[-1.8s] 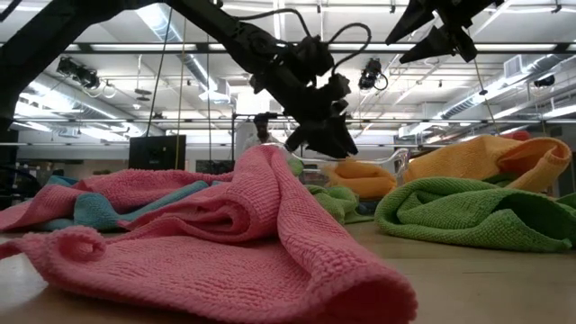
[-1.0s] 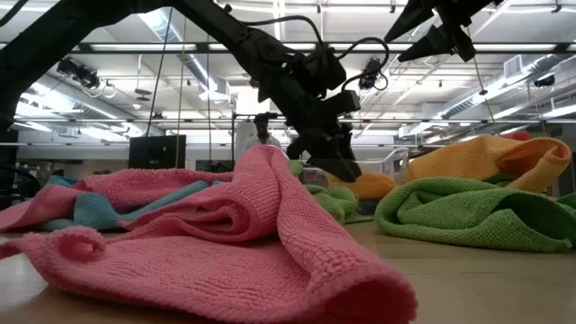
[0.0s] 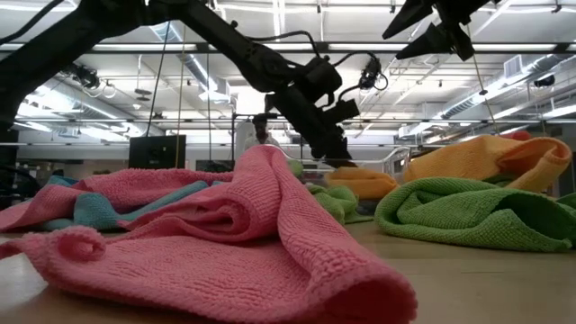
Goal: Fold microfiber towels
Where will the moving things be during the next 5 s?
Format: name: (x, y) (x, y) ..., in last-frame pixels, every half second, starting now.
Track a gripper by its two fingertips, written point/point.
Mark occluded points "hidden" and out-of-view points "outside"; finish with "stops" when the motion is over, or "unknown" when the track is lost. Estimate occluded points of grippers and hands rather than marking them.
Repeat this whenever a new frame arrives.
robot's left gripper: (355, 177)/(356, 179) (364, 137)/(364, 139) (343, 157)/(344, 156) (358, 140)/(358, 139) (360, 146)/(361, 146) (333, 153)/(333, 153) (265, 49)/(265, 48) (223, 37)/(222, 35) (200, 26)/(199, 23) (183, 67)/(178, 61) (164, 79)/(156, 72)
robot's right gripper: (382, 41)/(395, 60) (385, 45)/(397, 61) (411, 13)/(405, 32) outside/(420, 20) outside/(470, 26) outside/(497, 3) (443, 11)/(435, 53) (365, 25)/(371, 60) (307, 47)/(319, 79) (298, 90)/(311, 111) (284, 64)/(288, 85)

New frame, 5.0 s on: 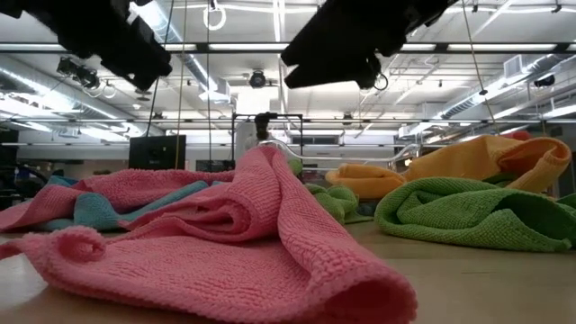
pink microfiber towel: (225, 248) (225, 248) (225, 248) (225, 248) (225, 248) (225, 248) (225, 238) (222, 225) (225, 217) (225, 224) (216, 232)
robot's left gripper: (164, 79)/(156, 72) (150, 173)/(118, 178) (167, 203)/(123, 220) (166, 198)/(120, 215) (153, 230)/(118, 246) (135, 240)/(131, 242) (161, 129)/(159, 129) (204, 91)/(204, 91) (227, 64)/(226, 63) (208, 76)/(204, 78) (131, 131)/(127, 132)
robot's right gripper: (284, 64)/(288, 85) (282, 88)/(289, 99) (287, 102)/(294, 110) (286, 101)/(295, 111) (286, 97)/(295, 109) (282, 83)/(289, 98) (277, 34)/(281, 63) (272, 15)/(278, 48) (266, 24)/(274, 55) (279, 40)/(281, 75) (270, 93)/(278, 117)

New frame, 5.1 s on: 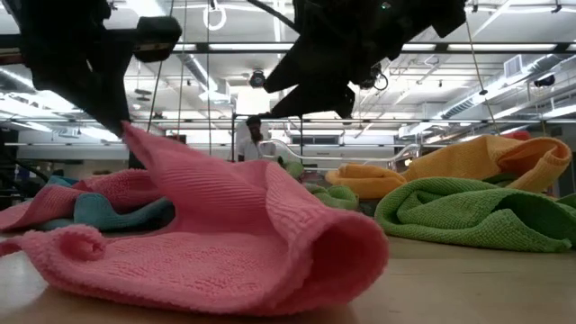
pink microfiber towel: (214, 233) (207, 231) (199, 229) (186, 229) (183, 228) (178, 228) (120, 209) (105, 198) stops
clear plastic bin: (338, 181) (338, 181) (338, 181) (338, 181) (338, 181) (338, 181) (338, 181) (338, 181) (331, 180) (324, 178) (324, 178)
robot's left gripper: (124, 136)/(123, 136) (111, 136)/(109, 136) (98, 149)/(92, 151) (84, 181)/(79, 183) (88, 181)/(82, 183) (97, 174)/(93, 176) (119, 139)/(116, 142) (131, 123)/(128, 125) (130, 122)/(127, 125) (127, 122)/(124, 125) (119, 130)/(112, 135)
robot's right gripper: (265, 90)/(272, 115) (224, 119)/(237, 142) (209, 111)/(221, 126) (215, 118)/(222, 126) (216, 118)/(221, 126) (214, 114)/(219, 124) (216, 117)/(221, 126) (217, 116)/(222, 128) (211, 128)/(222, 148) (218, 116)/(229, 130) (182, 83)/(193, 104)

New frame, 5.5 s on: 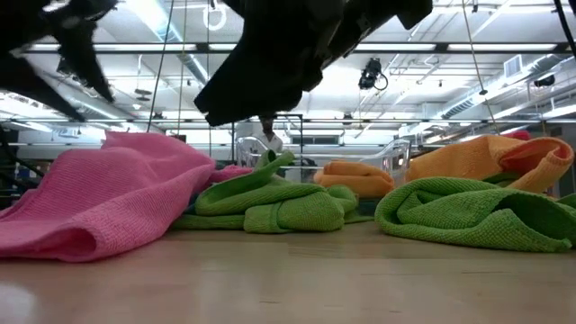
robot's left gripper: (105, 103)/(74, 122) (33, 98)/outside (21, 112)/outside (15, 104)/outside (11, 98)/outside (13, 97)/outside outside outside outside outside outside
robot's right gripper: (199, 106)/(210, 121) (195, 102)/(204, 112) (199, 110)/(206, 119) (203, 116)/(210, 123) (207, 121)/(213, 127) (208, 122)/(214, 128) (212, 111)/(218, 121) (208, 103)/(213, 114) stops

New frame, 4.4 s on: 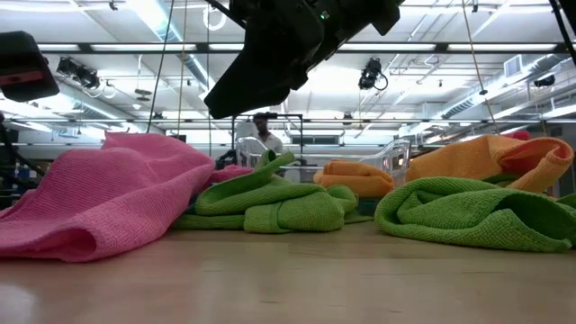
pink microfiber towel: (103, 200) (103, 200) (105, 199) (109, 197) (103, 189) (103, 163) (129, 120) (162, 110) (226, 103) (249, 118) (262, 138)
robot's left gripper: outside outside outside outside (17, 134)/(9, 133) (20, 87)/(16, 85) (75, 26)/(73, 23) outside outside outside (291, 9)/(293, 3)
robot's right gripper: (208, 103)/(213, 114) (208, 103)/(213, 114) (208, 103)/(213, 114) (204, 81)/(206, 96) (204, 52)/(205, 72) (183, 45)/(191, 71) (191, 25)/(193, 56) (280, 12)/(250, 44) outside/(336, 11) outside/(397, 32) outside/(427, 43)

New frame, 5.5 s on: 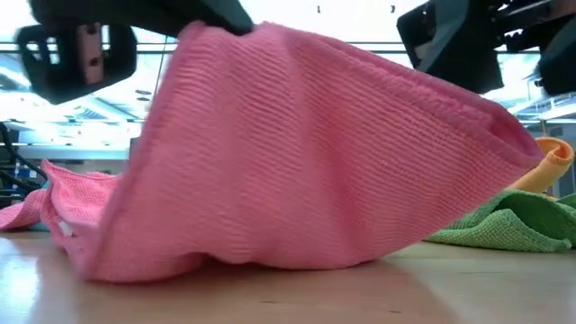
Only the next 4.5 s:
pink microfiber towel: (275, 157) (241, 171) (203, 180) (184, 196) (180, 198) (184, 198) (185, 200) (168, 189) (161, 211) (145, 222)
robot's left gripper: (231, 40)/(232, 37) (140, 89)/(141, 86) (89, 136)/(91, 130) (73, 191)/(74, 188) (67, 200)/(69, 198) (86, 197)/(88, 195) (81, 199)/(83, 198) (40, 168)/(41, 166) (53, 188)/(54, 188) (47, 198)/(48, 197)
robot's right gripper: (535, 83)/(406, 103) (457, 106)/(365, 110) (385, 131)/(318, 134) (337, 143)/(292, 149) (339, 141)/(292, 148) (327, 90)/(275, 114) (282, 105)/(260, 116) (274, 91)/(273, 93) (262, 147)/(261, 148) (260, 156)/(254, 161)

